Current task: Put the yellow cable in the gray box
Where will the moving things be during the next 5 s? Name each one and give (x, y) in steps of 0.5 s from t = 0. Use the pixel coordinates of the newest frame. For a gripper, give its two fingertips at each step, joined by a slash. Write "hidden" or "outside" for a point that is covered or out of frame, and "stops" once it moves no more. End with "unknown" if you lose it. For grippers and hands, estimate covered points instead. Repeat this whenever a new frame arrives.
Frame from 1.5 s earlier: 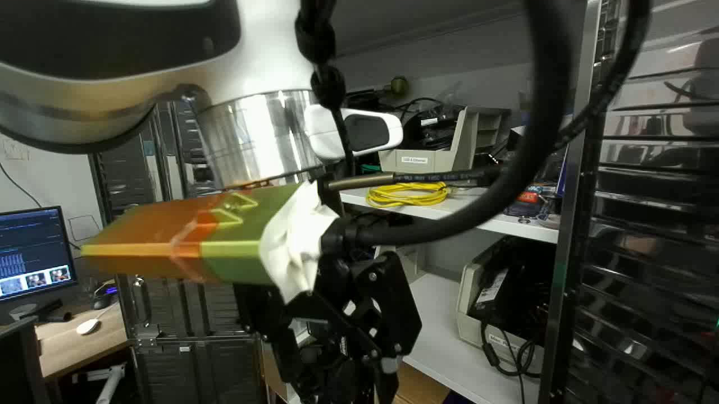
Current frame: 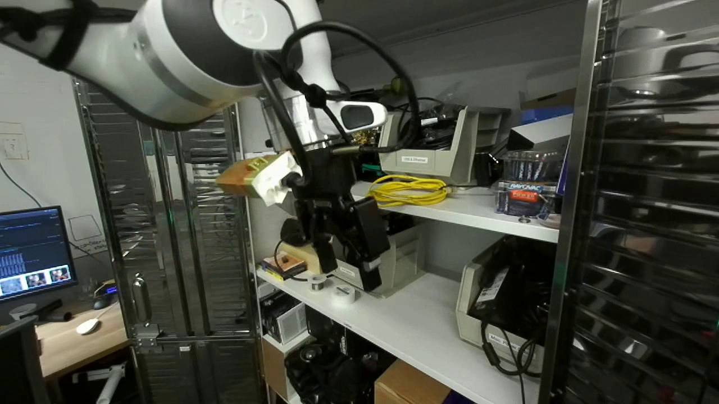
coiled yellow cable: (408, 192) (408, 192) (408, 192) (408, 192) (407, 192) (405, 191) (403, 191) (399, 189) (397, 179) (403, 127) (417, 102)
gripper: (373, 289)/(332, 273) (394, 235)/(372, 217) (398, 203)/(386, 184) (406, 201)/(396, 184) (410, 208)/(402, 195) (414, 207)/(412, 203) (414, 203)/(412, 201) (405, 201)/(404, 198) (399, 198)/(398, 194) (400, 144)/(400, 139) (418, 121)/(418, 116)

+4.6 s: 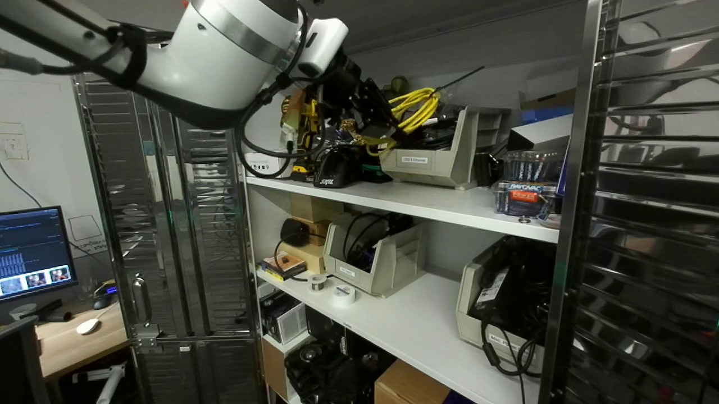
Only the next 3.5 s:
coiled yellow cable: (404, 116) (419, 100) (430, 100) (438, 111) (439, 117) stops
gripper: (403, 137)/(402, 132) (421, 118)/(421, 113) (432, 114)/(432, 110) (439, 126)/(438, 122) (447, 117)/(445, 112) (447, 114)/(439, 103) (421, 117)/(408, 109) (404, 139)/(384, 135)

